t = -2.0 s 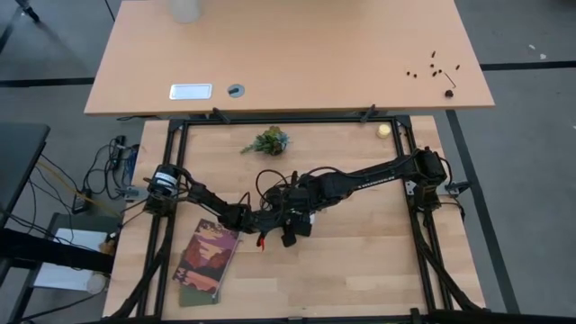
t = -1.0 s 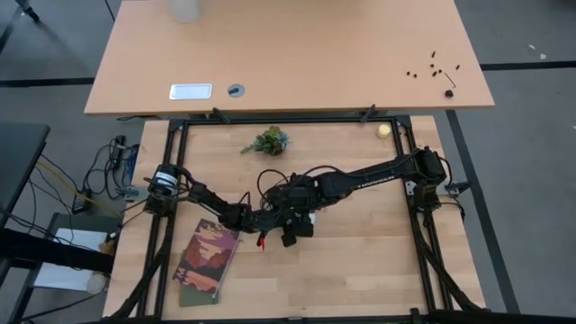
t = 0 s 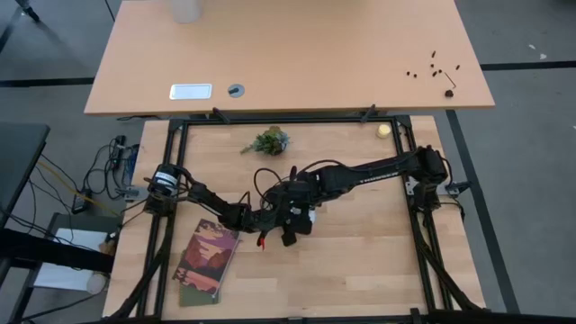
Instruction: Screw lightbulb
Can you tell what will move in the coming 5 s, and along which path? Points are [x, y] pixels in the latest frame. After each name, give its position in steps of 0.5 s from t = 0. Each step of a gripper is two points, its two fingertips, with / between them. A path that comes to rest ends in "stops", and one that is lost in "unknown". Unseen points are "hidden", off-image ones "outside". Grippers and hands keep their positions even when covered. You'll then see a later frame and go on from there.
white light bulb: [306, 214] [311, 226] [316, 237] [335, 264] [342, 272] [343, 271] [344, 264] [343, 262] hidden hidden [315, 219]
round white lamp socket: hidden hidden [295, 207] [295, 207] [296, 207] [296, 208] [298, 209] [299, 210] [302, 219] [303, 223] [303, 225]
robot's left gripper: [302, 206]/[306, 217] [302, 206]/[306, 217] [302, 206]/[306, 217] [297, 200]/[302, 211] [295, 195]/[301, 208] [294, 198]/[301, 211] [295, 201]/[301, 214] [295, 202]/[301, 215] [300, 212]/[303, 226] [303, 213]/[305, 229] [305, 214]/[308, 229]
robot's right gripper: [292, 219]/[295, 200] [294, 216]/[296, 197] [307, 222]/[305, 201] [330, 250]/[331, 230] [345, 275]/[344, 255] [339, 283]/[339, 263] [342, 273]/[343, 255] [342, 270]/[343, 254] [334, 254]/[334, 237] [321, 231]/[322, 215] [317, 231]/[319, 215]

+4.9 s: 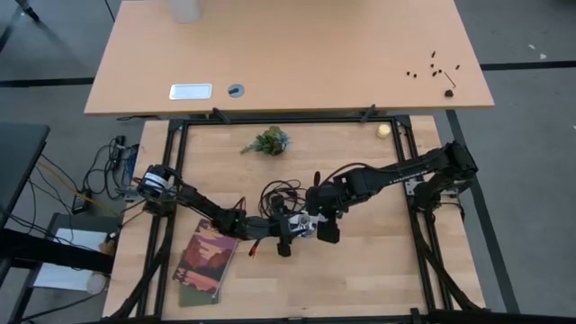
white light bulb: [315, 220] [313, 217] [307, 213] [304, 213] [304, 217] [303, 218] [301, 219] [301, 219] hidden hidden hidden
robot's right gripper: [319, 230]/[320, 215] [316, 230]/[318, 215] [307, 223]/[311, 209] [301, 223]/[304, 208] [300, 228]/[301, 213] [297, 226]/[299, 211] [297, 228]/[298, 212] [297, 226]/[298, 210] [293, 218]/[299, 205] [289, 212]/[299, 201] [294, 220]/[299, 205]

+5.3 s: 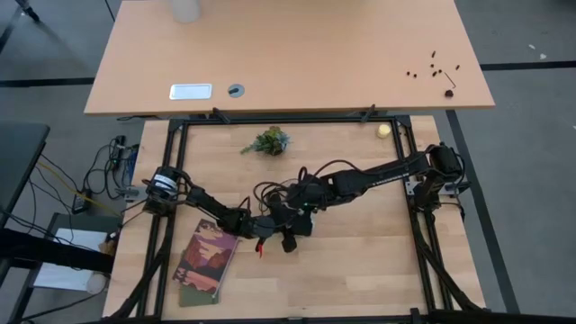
robot's right gripper: [290, 218]/[294, 202] [299, 213]/[300, 195] [314, 216]/[309, 198] [306, 219]/[301, 201] [307, 223]/[303, 204] [306, 225]/[300, 203] [305, 231]/[301, 208] [304, 229]/[300, 205] [303, 229]/[298, 205] [298, 230]/[292, 208] [297, 226]/[295, 211]

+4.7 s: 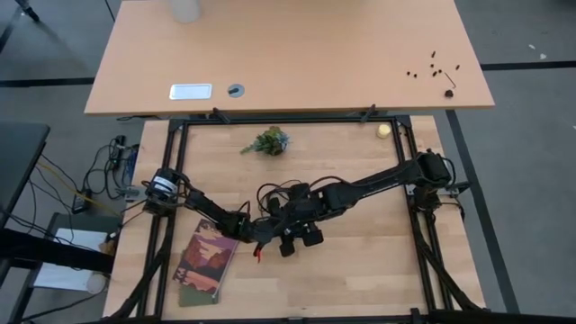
robot's left gripper: [300, 214]/[305, 228] [301, 214]/[306, 228] [300, 213]/[305, 227] [299, 213]/[304, 227] [300, 215]/[305, 231] [300, 215]/[305, 230] [295, 217]/[299, 232] [292, 215]/[296, 231] [290, 218]/[294, 233] [293, 216]/[297, 232] [296, 215]/[300, 229]
robot's right gripper: [298, 228]/[293, 209] [296, 226]/[297, 211] [295, 228]/[301, 214] [306, 231]/[308, 211] [314, 227]/[301, 210] [311, 220]/[297, 204] [314, 223]/[303, 203] [313, 228]/[304, 207] [310, 229]/[301, 207] [309, 230]/[301, 209] [301, 232]/[293, 210]

